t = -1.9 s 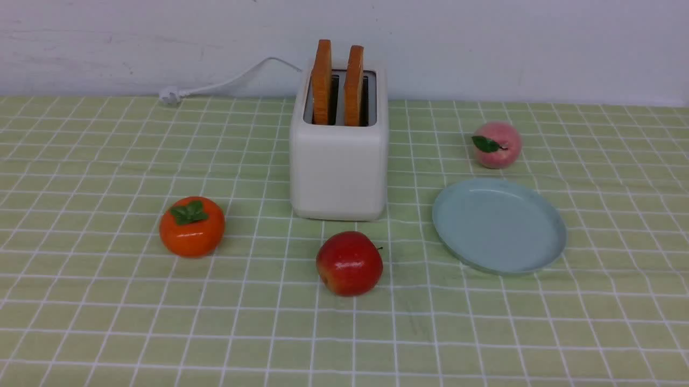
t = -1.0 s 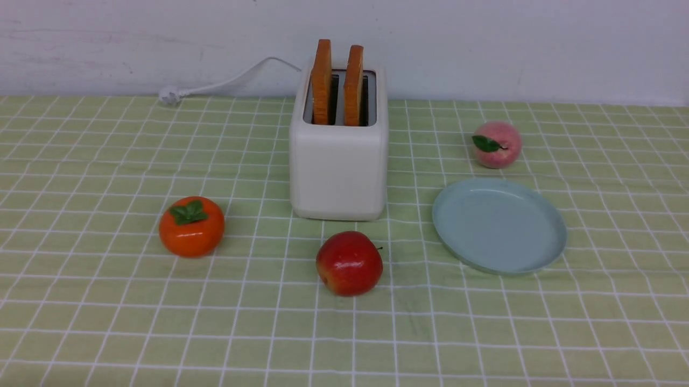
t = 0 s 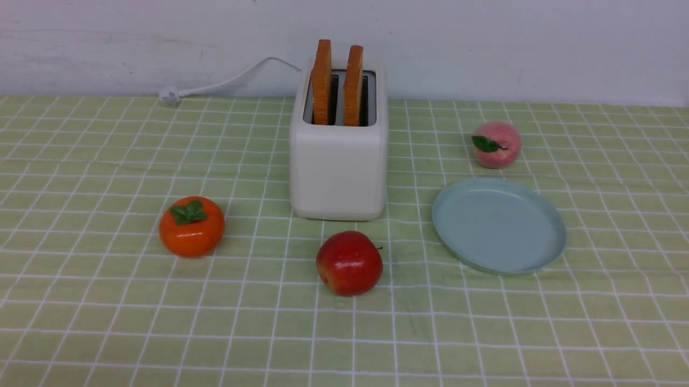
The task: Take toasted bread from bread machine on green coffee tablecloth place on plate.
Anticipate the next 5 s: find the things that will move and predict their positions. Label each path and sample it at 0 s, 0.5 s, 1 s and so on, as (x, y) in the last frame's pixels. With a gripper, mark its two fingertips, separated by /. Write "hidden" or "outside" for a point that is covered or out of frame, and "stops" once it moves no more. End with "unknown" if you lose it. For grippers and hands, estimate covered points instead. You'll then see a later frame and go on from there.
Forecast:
slice of toast: (322, 88) (322, 88) (322, 88) (322, 88) (322, 88) (322, 88) (322, 88) (325, 87) (325, 78) (400, 118) (475, 158)
robot's left gripper: outside (31, 245)/(31, 245) (92, 182)/(92, 182) (223, 110)/(223, 110) (293, 110)/(309, 114) (298, 82)/(332, 86) (312, 74)/(339, 77) (319, 74)/(328, 75) (320, 63)/(328, 63) outside outside
robot's right gripper: outside outside outside outside (678, 287)/(680, 286) (676, 290)/(679, 288) (676, 290)/(679, 287) outside outside outside outside

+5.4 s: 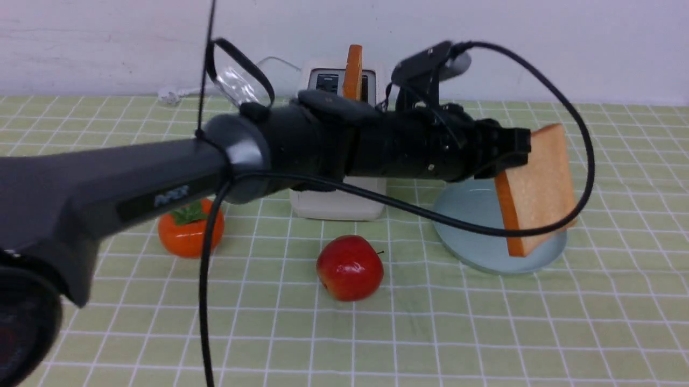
slice of toast: (535, 189) (526, 207) (517, 225) (490, 235) (484, 236) stops
slice of toast: (353, 91) (353, 91) (353, 91) (353, 91) (353, 91) (353, 91) (353, 91) (353, 91) (356, 89) (373, 36) (491, 78)
robot's left gripper: (516, 149)/(526, 148) (494, 193)/(503, 191) (496, 195)/(507, 194) (483, 157)/(523, 159) (517, 13)/(517, 13) (277, 110)/(277, 110) (79, 266)/(79, 266) (90, 284)/(90, 284) (94, 287)/(94, 287) stops
robot's right gripper: outside outside outside outside outside (643, 302)/(646, 301) (475, 123)/(478, 122) (341, 81)/(382, 74) (350, 94)/(377, 88) (359, 37)/(370, 36) outside

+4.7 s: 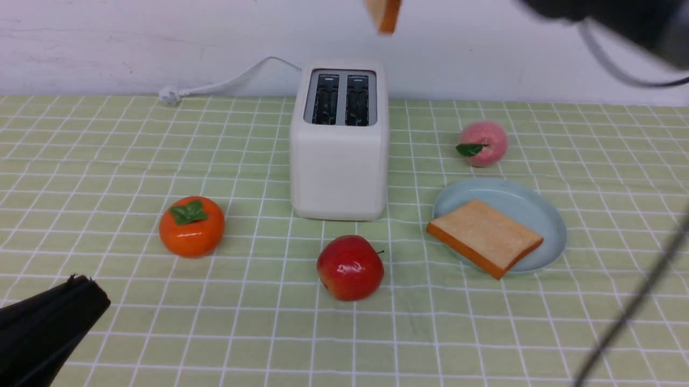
slice of toast: (383, 2) (563, 129) (482, 183) (485, 204) (498, 227) stops
robot's left gripper: (95, 288)/(95, 288) (95, 288)/(95, 288) (141, 358)/(141, 358) (141, 359)/(141, 359) (151, 365)/(153, 365) (160, 365)/(161, 366) stops
robot's right gripper: outside (563, 93)/(576, 92) (490, 159)/(497, 162) (501, 178)/(512, 184) (614, 125)/(648, 133) outside outside outside outside outside outside

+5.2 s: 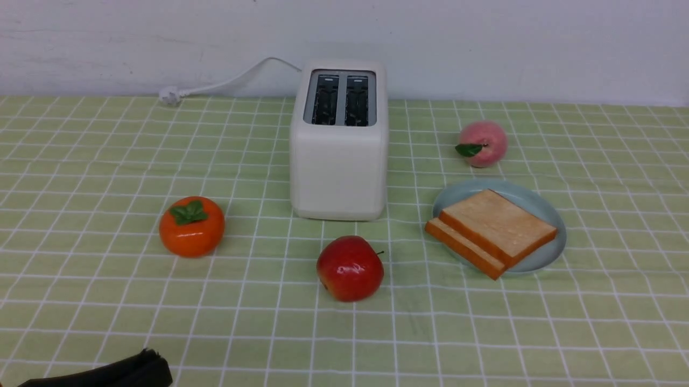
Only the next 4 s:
robot's left gripper: (158, 363)/(164, 368) (157, 363)/(164, 369) (156, 362)/(156, 362) (156, 371)/(156, 371) (55, 329)/(55, 329) outside stops

